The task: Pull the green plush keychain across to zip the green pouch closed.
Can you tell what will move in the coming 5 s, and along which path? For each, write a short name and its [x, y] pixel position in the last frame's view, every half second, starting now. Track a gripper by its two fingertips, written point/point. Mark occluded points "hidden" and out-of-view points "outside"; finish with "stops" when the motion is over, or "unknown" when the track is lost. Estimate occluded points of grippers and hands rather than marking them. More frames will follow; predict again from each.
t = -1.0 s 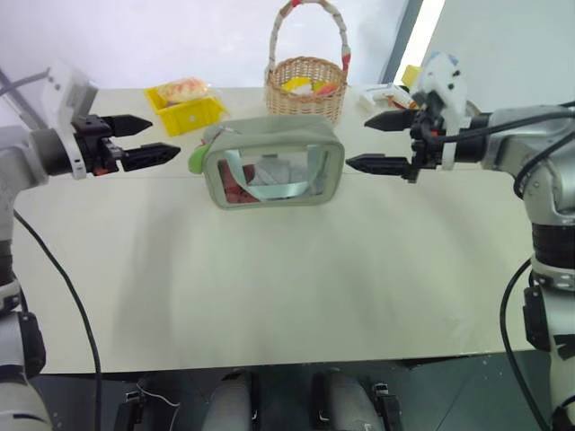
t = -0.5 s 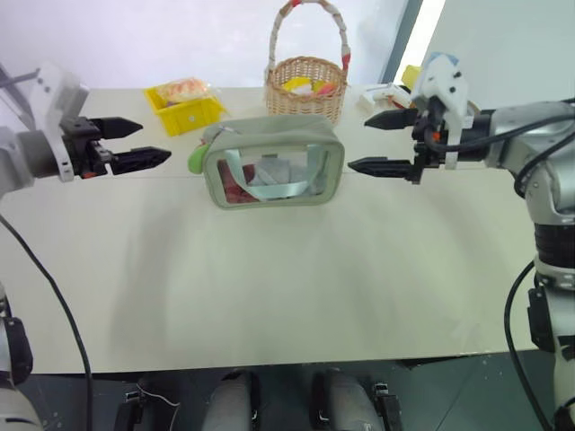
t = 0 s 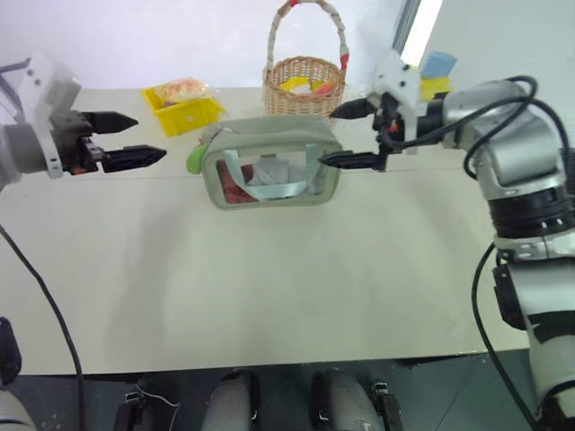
green pouch with clear window: [272, 162] [272, 162] [279, 178] [278, 184] [278, 186] [278, 190] [277, 190] stops
green plush keychain: [198, 159] [198, 159] [200, 180] [198, 181] [197, 179] [198, 180] [203, 165] [216, 122] [269, 144] [263, 146] [262, 146]
left gripper: [139, 122]/[167, 152] [156, 131]/[183, 163] [141, 127]/[172, 156] [146, 126]/[177, 155] [153, 126]/[183, 156] [168, 158]/[189, 184] [192, 163]/[202, 179] [207, 124]/[211, 132] [258, 144]/[261, 153] [244, 124]/[253, 162] [221, 126]/[231, 164]
right gripper: [329, 115]/[318, 160] [299, 134]/[291, 179] [309, 156]/[302, 171] [318, 165]/[313, 184] [330, 166]/[327, 190] [335, 178]/[326, 196] [334, 182]/[323, 196] [330, 181]/[320, 194] [329, 179]/[317, 192] [329, 179]/[317, 192] [328, 172]/[318, 191]

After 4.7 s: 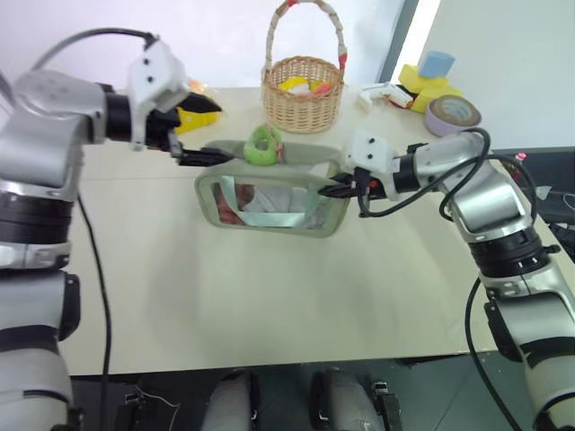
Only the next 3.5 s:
green plush keychain: [262, 146] [262, 145] [262, 144] [262, 143] [272, 136] [282, 128] [323, 144] [350, 188]
left gripper: [223, 110]/[234, 157] [219, 137]/[228, 169] [216, 165]/[222, 180] [213, 181]/[218, 186] stops
right gripper: [329, 179]/[317, 192] [327, 168]/[319, 190] [326, 157]/[321, 189] [323, 138]/[319, 168] [302, 130]/[298, 148] [280, 123]/[278, 128] [319, 143]/[316, 149] [344, 191]/[339, 196]

